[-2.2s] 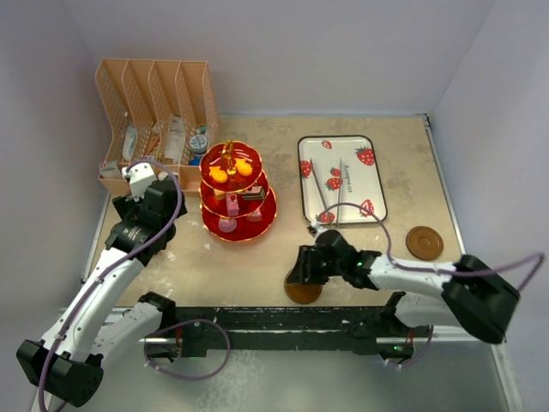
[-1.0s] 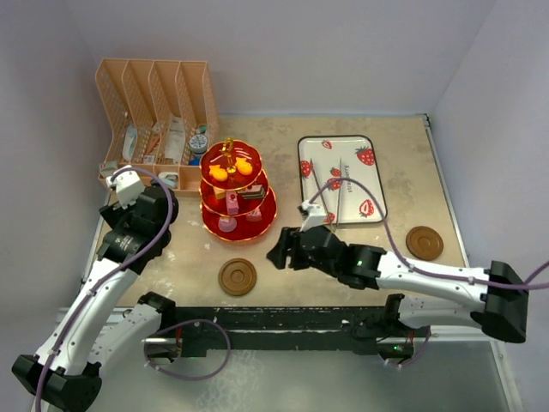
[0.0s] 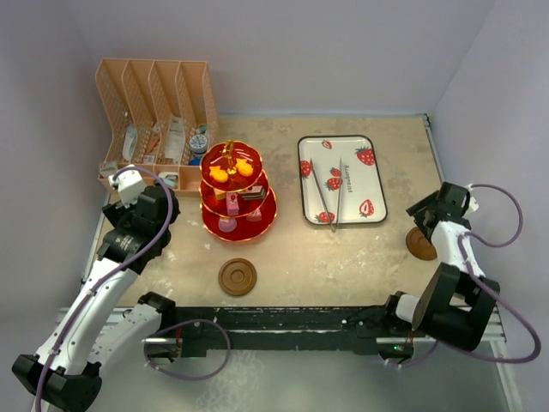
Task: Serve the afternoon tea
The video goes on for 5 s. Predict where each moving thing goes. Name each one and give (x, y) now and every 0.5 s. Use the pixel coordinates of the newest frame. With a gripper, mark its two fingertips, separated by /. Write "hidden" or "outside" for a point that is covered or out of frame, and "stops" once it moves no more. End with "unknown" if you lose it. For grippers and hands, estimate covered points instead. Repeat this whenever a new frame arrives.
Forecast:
brown wooden coaster: (237, 276) (237, 276) (237, 276) (235, 276) (231, 277) (227, 277) stops
brown wooden coaster: (425, 243) (396, 248) (368, 253) (337, 260) (305, 268) (274, 276) (264, 278) (274, 276) stops
robot's left gripper: (128, 218)/(161, 201) (130, 217)/(162, 201) (132, 217)/(165, 201) (133, 217)/(166, 201) (132, 217)/(165, 201) (131, 217)/(164, 202) (131, 218)/(163, 202) (133, 221)/(164, 204) (120, 221)/(148, 200) (142, 213)/(161, 201) (146, 213)/(160, 203)
robot's right gripper: (412, 214)/(424, 231) (402, 222)/(414, 236) (358, 236)/(369, 248) (319, 259)/(330, 266) (268, 273)/(281, 274) (244, 278)/(258, 277) (254, 275)/(269, 275) (264, 272)/(280, 271) (260, 255)/(276, 251) (272, 259)/(288, 256) (291, 262)/(307, 261)

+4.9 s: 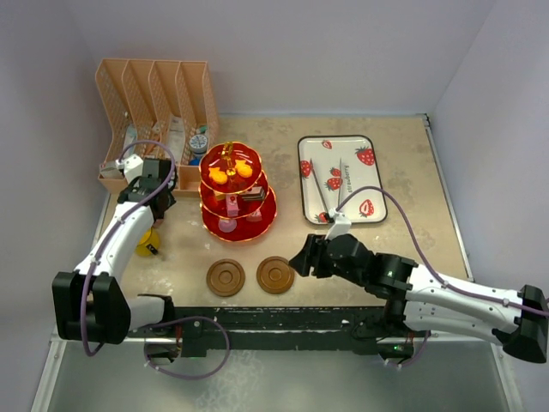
pink mug: (152, 210) (152, 210) hidden hidden hidden hidden hidden (196, 227) (202, 233) (207, 242) (215, 255)
robot's left gripper: (145, 213)/(160, 203) (145, 215)/(159, 206) (154, 214)/(161, 209) (156, 216)/(164, 210) (153, 213)/(161, 207) (158, 214)/(162, 211) (178, 225)/(183, 222) (193, 241)/(198, 239) (196, 247)/(201, 245) (204, 256)/(210, 255) (218, 277)/(224, 277)

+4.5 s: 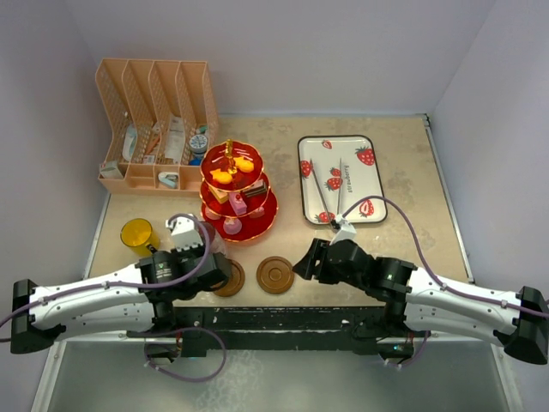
pink mug: (208, 242) (216, 256) (224, 269) stops
robot's left gripper: (205, 257)/(210, 256) (218, 278)/(224, 278) (218, 285)/(224, 285) (218, 284)/(223, 284) (218, 284)/(224, 284) (218, 284)/(224, 284) (216, 284)/(235, 284) (212, 280)/(239, 279) (204, 264)/(231, 260) (179, 221)/(211, 213) (141, 208)/(172, 193)

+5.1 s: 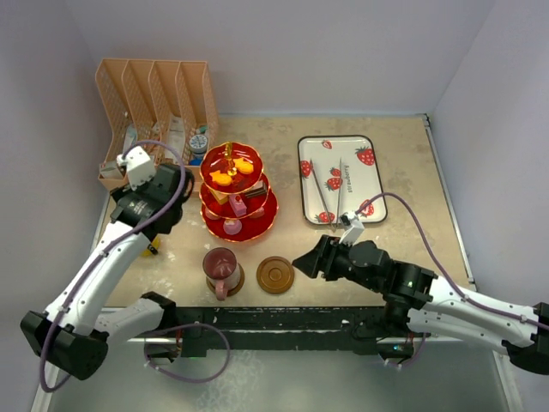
yellow glass mug: (141, 237) (141, 237) (141, 237) (141, 237) (141, 237) (141, 236) (141, 232) (143, 232) (144, 225) (145, 217) (146, 209)
robot's left gripper: (132, 208)/(162, 192) (105, 226)/(130, 203) (99, 243)/(120, 216) (112, 245)/(126, 227) (117, 246)/(127, 231) (125, 244)/(129, 239) (129, 241)/(129, 240) (131, 241)/(131, 240) (130, 237)/(131, 236) (132, 229)/(133, 228) (133, 218)/(134, 217)
robot's right gripper: (293, 262)/(308, 262) (294, 266)/(309, 265) (300, 262)/(316, 261) (309, 253)/(326, 253) (308, 257)/(325, 257) (307, 259)/(325, 260) (286, 282)/(305, 280) (278, 272)/(294, 271) (272, 273)/(286, 271) (275, 277)/(288, 273) (249, 268)/(261, 257)

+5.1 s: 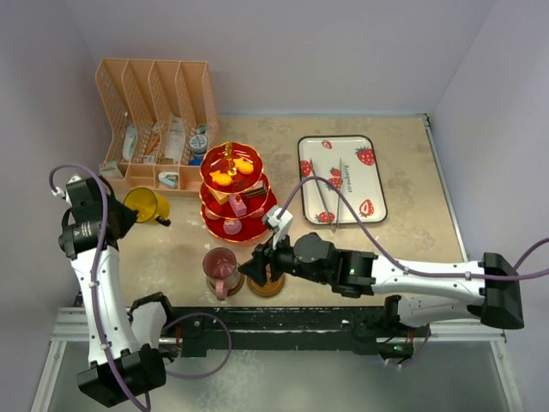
yellow glass mug: (147, 207) (155, 206) (156, 206) (153, 207) (152, 209) (151, 209) (163, 215) (186, 215) (222, 219) (260, 226) (272, 249)
robot's left gripper: (134, 217)/(135, 216) (148, 218)/(149, 217) (139, 215)/(141, 214) (139, 217)/(140, 216) (137, 217)/(138, 216) (137, 217)/(138, 216) (132, 217)/(148, 203) (106, 214)/(125, 194) (98, 225)/(120, 206) (116, 233)/(135, 213) (117, 230)/(136, 210)
robot's right gripper: (240, 266)/(251, 253) (212, 250)/(223, 233) (168, 239)/(181, 222) (161, 234)/(173, 221) (163, 226)/(166, 222) (162, 224)/(165, 221) (171, 229)/(173, 226) (194, 227)/(197, 224) (230, 236)/(232, 233) (273, 241)/(275, 238) (285, 264)/(287, 261)

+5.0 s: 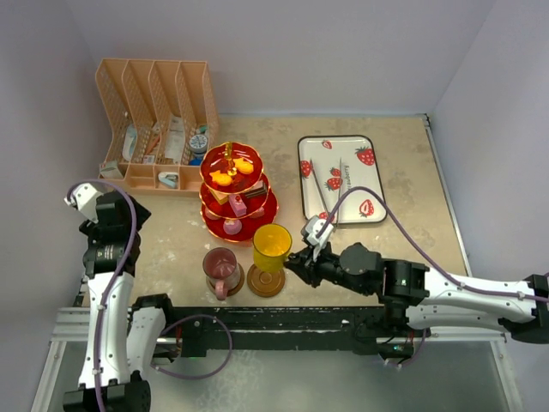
yellow glass mug: (272, 248) (278, 269) (270, 281) (275, 281) (274, 276) (270, 274) (269, 275) (268, 275) stops
robot's right gripper: (284, 262)/(286, 259) (291, 281)/(293, 278) (283, 291)/(286, 289) (281, 298)/(284, 297) (275, 289)/(278, 288) (274, 290)/(277, 289) (272, 290)/(275, 289) (270, 289)/(274, 288) (266, 290)/(273, 288) (263, 291)/(273, 288) (258, 289)/(274, 285)

